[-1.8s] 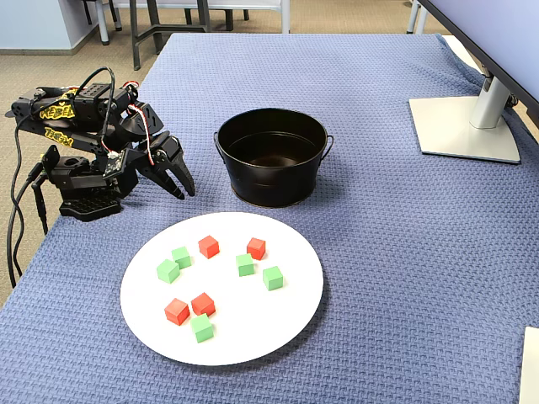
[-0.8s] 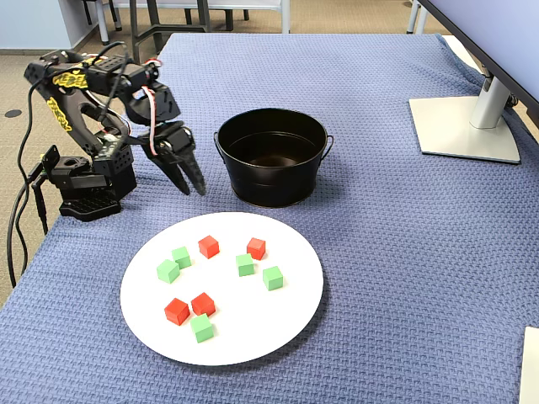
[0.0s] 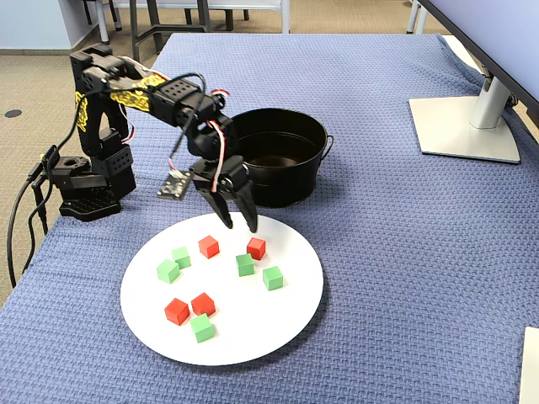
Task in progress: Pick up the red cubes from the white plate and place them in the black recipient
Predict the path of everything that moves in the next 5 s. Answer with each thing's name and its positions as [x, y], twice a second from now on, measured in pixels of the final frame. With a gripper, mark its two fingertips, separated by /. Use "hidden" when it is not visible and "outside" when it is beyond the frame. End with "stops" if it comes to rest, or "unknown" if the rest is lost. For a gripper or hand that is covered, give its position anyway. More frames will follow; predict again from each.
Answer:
red cube: [256, 248] [256, 248] [256, 248] [253, 248] [251, 195] [260, 125] [273, 150] [275, 158] stops
gripper: [235, 232]/[246, 233] [242, 243]/[255, 245] [249, 250]/[263, 253] [248, 251]/[252, 252] [246, 215]/[248, 215] [263, 127]/[266, 125] [258, 118]/[276, 108] [207, 221]/[228, 221] [201, 244]/[212, 253] [199, 239]/[211, 248] [206, 243]/[216, 249]

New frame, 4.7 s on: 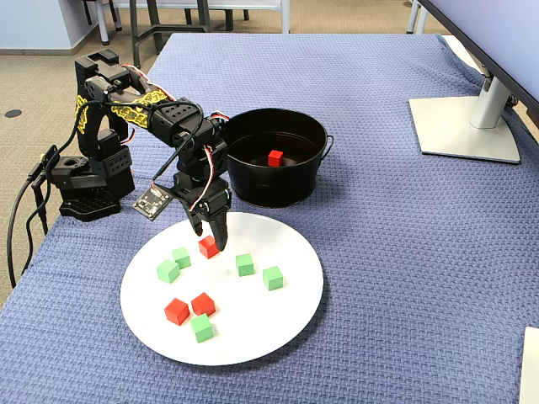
red cube: [209, 247] [209, 247] [209, 248] [214, 230] [242, 161] [273, 126] [291, 152] [302, 167] stops
gripper: [202, 239]/[213, 247] [203, 242]/[214, 249] [202, 245]/[210, 250] [209, 240]/[211, 241] [244, 156]/[246, 155] [268, 121]/[278, 116] [233, 185]/[245, 183] [205, 257]/[215, 264] [193, 290]/[200, 300] [195, 297]/[203, 308] [197, 304]/[206, 315]

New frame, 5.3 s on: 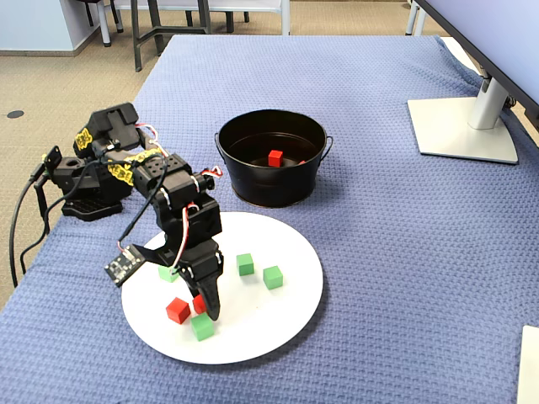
red cube: [203, 305] [203, 304] [195, 296] [246, 198] [268, 161] [271, 165] stops
gripper: [199, 307]/[207, 316] [200, 308]/[202, 310] [194, 299]/[196, 301] [236, 204]/[238, 205] [264, 126]/[269, 125] [246, 161]/[262, 157] [182, 255]/[198, 262] [169, 288]/[183, 297] [166, 305]/[180, 314] [167, 314]/[181, 323] [169, 318]/[173, 321]

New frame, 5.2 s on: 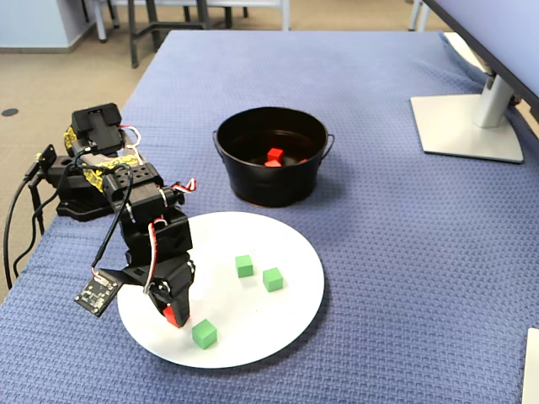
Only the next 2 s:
red cube: [175, 315] [183, 256] [264, 153] hidden hidden
gripper: [169, 318]/[172, 320] [176, 265]/[178, 266] [260, 165]/[263, 164] [257, 132]/[270, 123] [189, 199]/[189, 199]

